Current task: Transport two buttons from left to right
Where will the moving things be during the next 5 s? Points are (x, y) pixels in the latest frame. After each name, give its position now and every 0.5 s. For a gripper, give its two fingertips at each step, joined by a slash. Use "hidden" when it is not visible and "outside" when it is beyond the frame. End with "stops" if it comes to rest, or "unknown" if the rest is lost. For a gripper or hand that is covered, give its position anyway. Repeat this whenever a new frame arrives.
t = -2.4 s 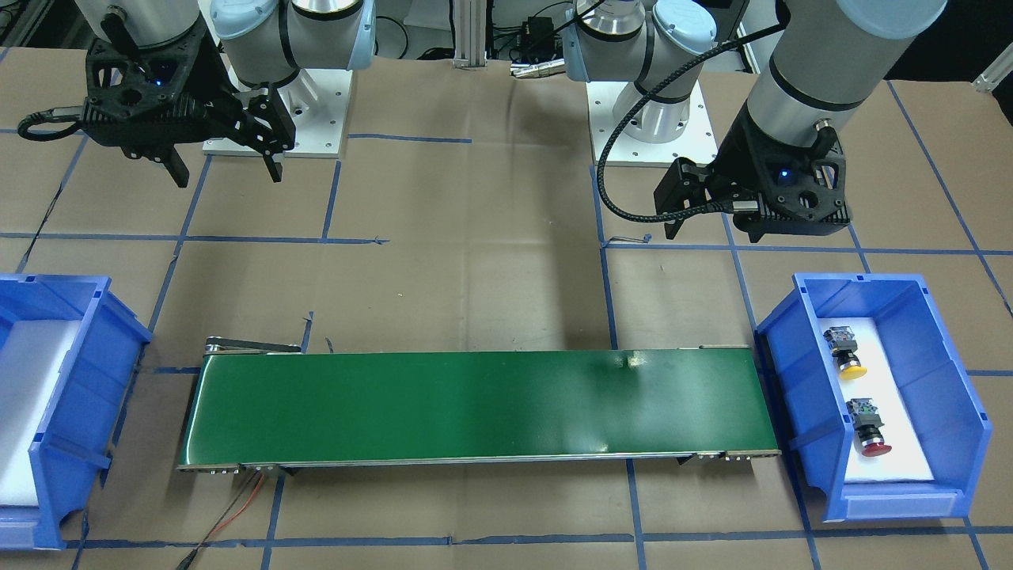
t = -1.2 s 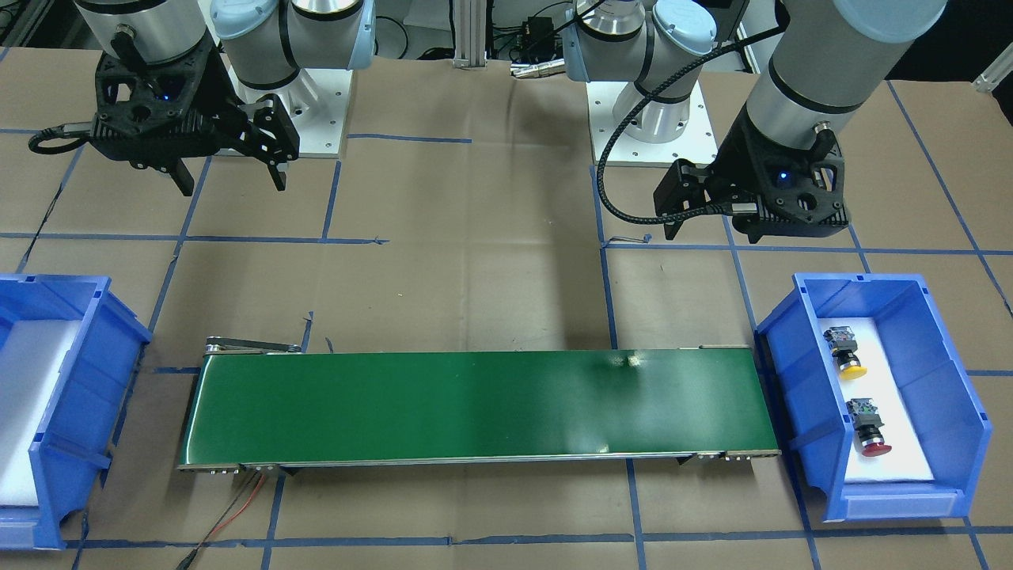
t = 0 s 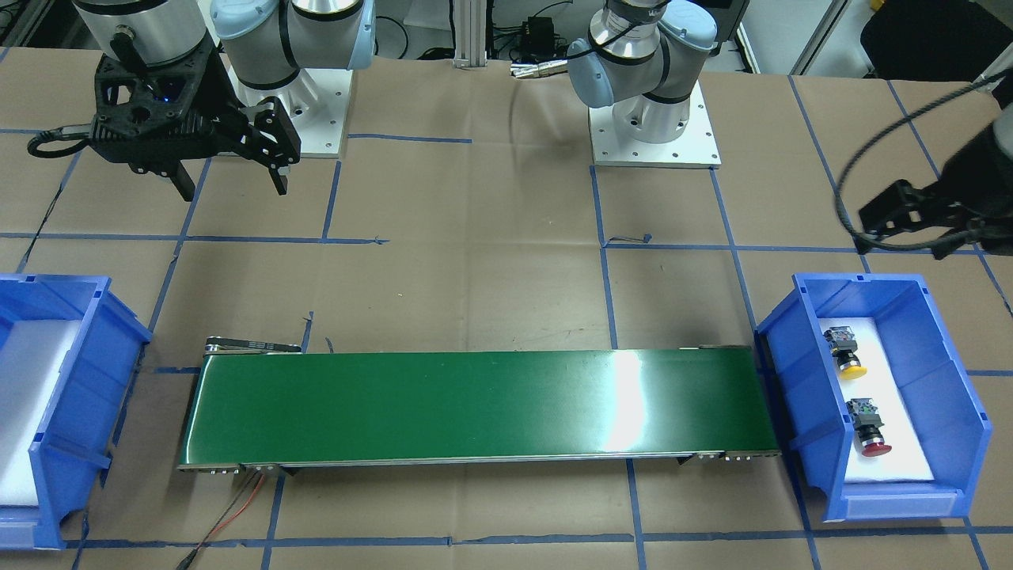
yellow push button: (845, 352) (845, 352) (845, 352) (845, 352) (845, 352) (845, 352) (850, 350) (865, 347) stops
robot's left gripper: (926, 254)/(855, 250) (975, 271)/(910, 271) (946, 310)/(884, 311) (903, 340)/(847, 340) (875, 354)/(822, 352) (863, 352)/(811, 351) (855, 351)/(812, 351) (851, 354)/(828, 355) (885, 339)/(860, 340) (926, 317)/(899, 318) (879, 339)/(850, 340)

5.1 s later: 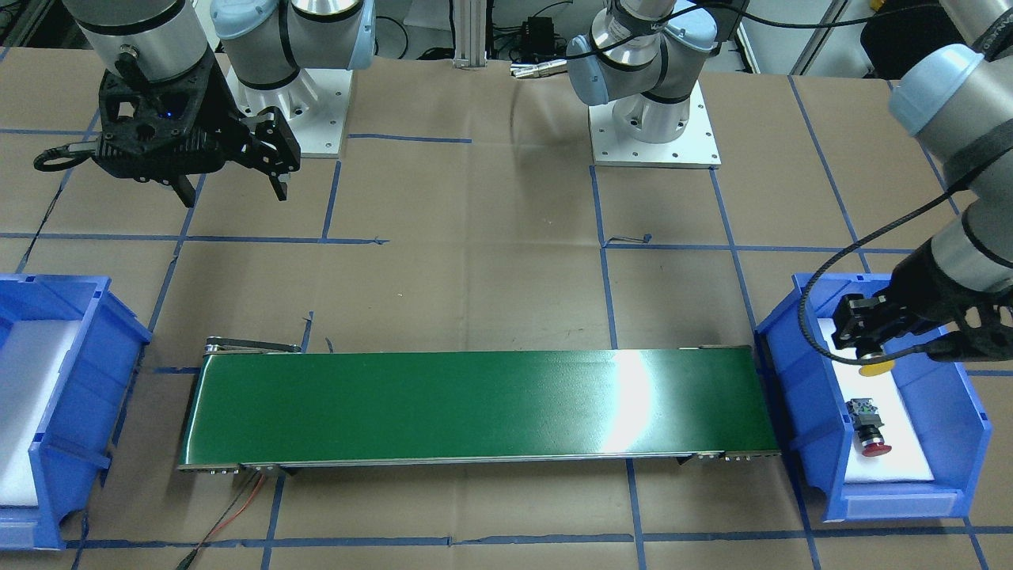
yellow push button: (867, 342) (748, 358) (700, 386) (685, 398) (677, 399) (663, 399) (648, 399) (634, 399) (619, 399) (605, 400) (591, 400)
robot's left gripper: (864, 342)/(835, 343) (742, 354)/(713, 355) (701, 383)/(674, 382) (698, 396)/(670, 395) (730, 397)/(669, 395) (758, 361)/(691, 359) (810, 361)/(739, 360) (906, 360)/(837, 361) (950, 366)/(887, 368) (933, 394)/(874, 397) (908, 411)/(852, 413)

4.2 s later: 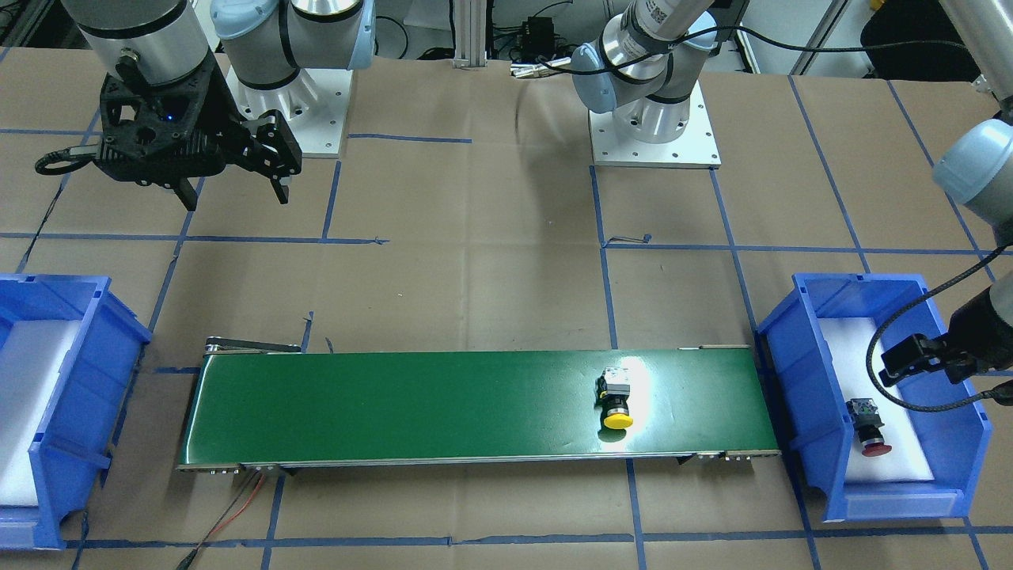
yellow push button: (614, 399) (600, 400) (587, 401) (572, 401) (558, 401) (545, 401) (531, 401) (516, 402) (501, 402) (485, 402) (469, 402)
red push button: (867, 427) (867, 427) (867, 427) (867, 427) (887, 419) (915, 407) (940, 395) (895, 372) (827, 355) (771, 361) (731, 378)
robot's left gripper: (947, 376)/(885, 379) (924, 402)/(866, 404) (902, 412)/(847, 414) (894, 415)/(840, 417) (888, 421)/(847, 423) (895, 422)/(869, 423) (943, 389)/(915, 390) (925, 365)/(894, 365) (829, 348)/(798, 345) (776, 355)/(746, 353) (743, 370)/(714, 367)

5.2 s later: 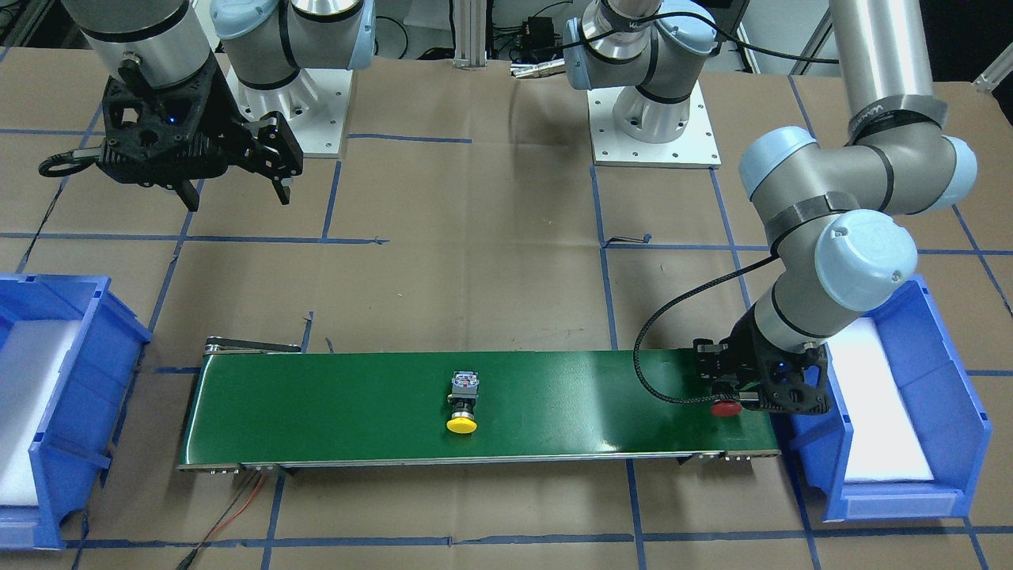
yellow push button: (462, 402) (446, 403) (431, 404) (415, 404) (400, 404) (384, 404) (368, 404) (351, 405) (335, 405) (319, 406) (303, 407)
red push button: (722, 388) (716, 394) (706, 397) (691, 397) (675, 397) (660, 398) (643, 399) (629, 399) (615, 399) (600, 400) (585, 400)
robot's left gripper: (734, 381)/(705, 379) (726, 390)/(698, 388) (744, 393)/(693, 391) (772, 361)/(706, 359) (779, 296)/(708, 293) (742, 260)/(670, 257) stops
robot's right gripper: (283, 200)/(201, 206) (283, 200)/(201, 206) (283, 200)/(201, 206) (284, 217)/(202, 223) (282, 258)/(198, 263) (280, 318)/(195, 324) (278, 371)/(194, 377) (286, 395)/(206, 400) (294, 401)/(217, 405) (301, 406)/(228, 408) (311, 399)/(242, 402)

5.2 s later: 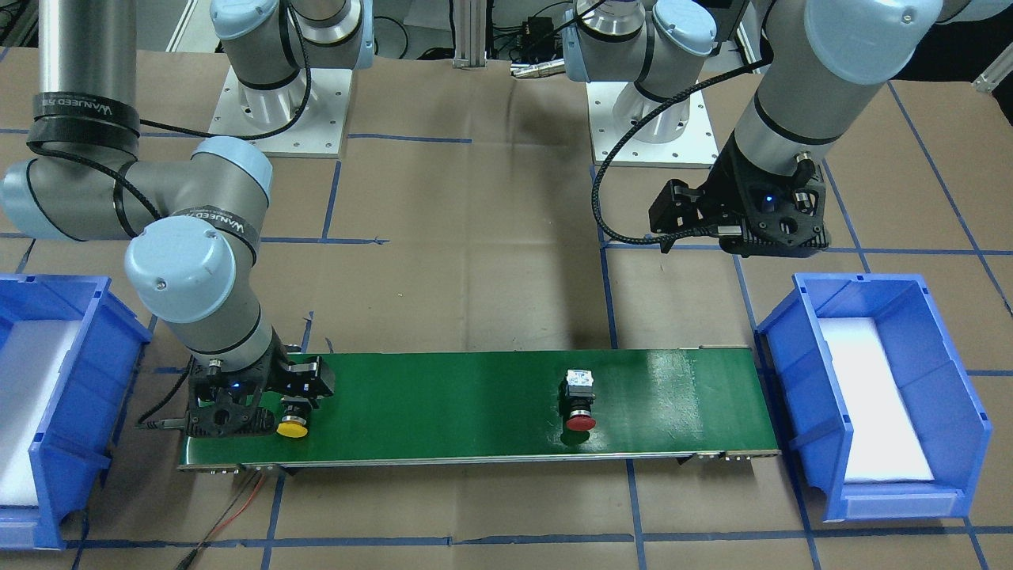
yellow push button: (296, 407) (279, 407) (257, 405) hidden hidden hidden hidden hidden (48, 352) stops
red push button: (579, 401) (563, 401) (549, 401) (535, 401) (520, 402) (506, 402) (492, 402) (478, 402) (463, 402) (448, 402) (433, 403)
robot's right gripper: (313, 400)/(246, 402) (313, 404)/(250, 406) (271, 406)/(240, 406) (159, 386)/(122, 383) (15, 328)/outside (10, 332)/outside (45, 355)/(14, 358) (59, 352)/(30, 354) (65, 354)/(31, 356) (72, 351)/(8, 354) (53, 346)/outside

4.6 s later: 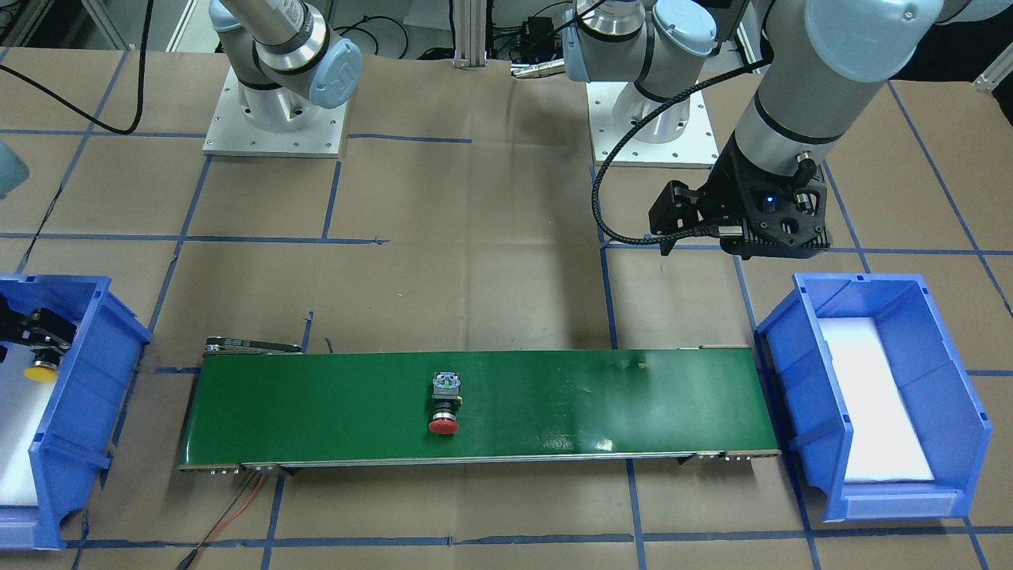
red push button: (445, 402) (430, 403) (414, 403) (398, 404) (383, 404) (366, 404) (349, 404) (332, 405) (316, 406) (303, 407) (292, 407)
robot's right gripper: (69, 351)/(4, 354) (48, 344)/outside (76, 326)/outside (206, 303)/(131, 292) (288, 281)/(216, 275) (294, 278)/(224, 273) (299, 291)/(230, 286) (305, 315)/(238, 310) (309, 347)/(244, 342) (313, 378)/(250, 374) (316, 393)/(254, 388)

